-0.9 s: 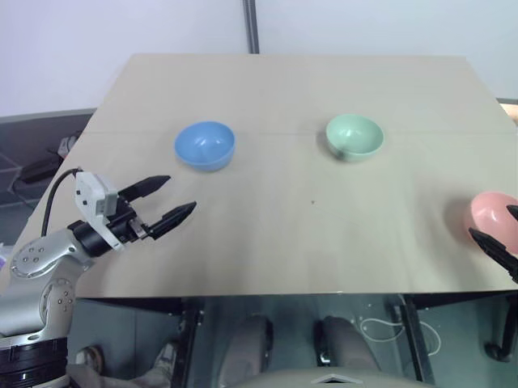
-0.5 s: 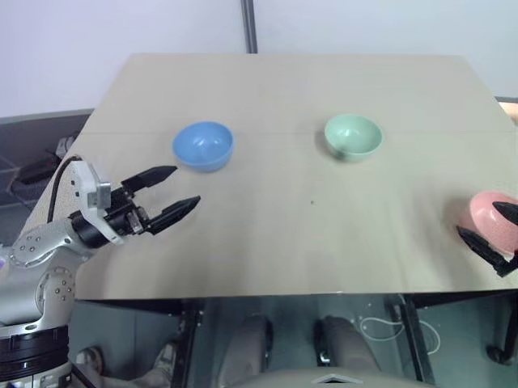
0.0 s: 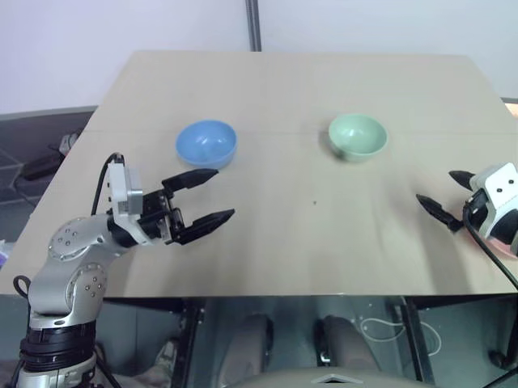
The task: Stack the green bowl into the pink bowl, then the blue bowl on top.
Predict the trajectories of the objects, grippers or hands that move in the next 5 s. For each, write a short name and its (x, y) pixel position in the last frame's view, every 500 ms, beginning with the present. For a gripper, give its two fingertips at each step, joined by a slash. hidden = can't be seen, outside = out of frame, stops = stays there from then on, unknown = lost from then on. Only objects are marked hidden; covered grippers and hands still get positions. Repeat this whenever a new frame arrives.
pink bowl: (496, 221) (496, 221) (453, 190) (353, 178) (325, 177) stops
green bowl: (354, 137) (354, 137) (354, 137) (354, 137) (357, 132) (362, 123) (369, 107) (321, 168) (327, 171) stops
blue bowl: (203, 145) (203, 145) (203, 145) (203, 145) (203, 145) (203, 145) (203, 145) (203, 145) (203, 145) (196, 135) (288, 131)
left gripper: (219, 171)/(236, 210) (224, 163)/(240, 205) (219, 166)/(235, 204) (211, 165)/(230, 200) (208, 167)/(230, 201) (207, 169)/(230, 201) (207, 167)/(232, 197) (214, 163)/(236, 194) (187, 142)/(219, 170) (193, 141)/(206, 156) (286, 149)/(295, 163)
right gripper: (416, 194)/(448, 172) (454, 224)/(478, 216) (416, 206)/(435, 203) (328, 203)/(337, 195) (318, 194)/(326, 180) (336, 169)/(343, 158) (353, 141)/(358, 134) (311, 187)/(315, 167) (321, 180)/(337, 148) (339, 187)/(360, 158) (369, 198)/(397, 173)

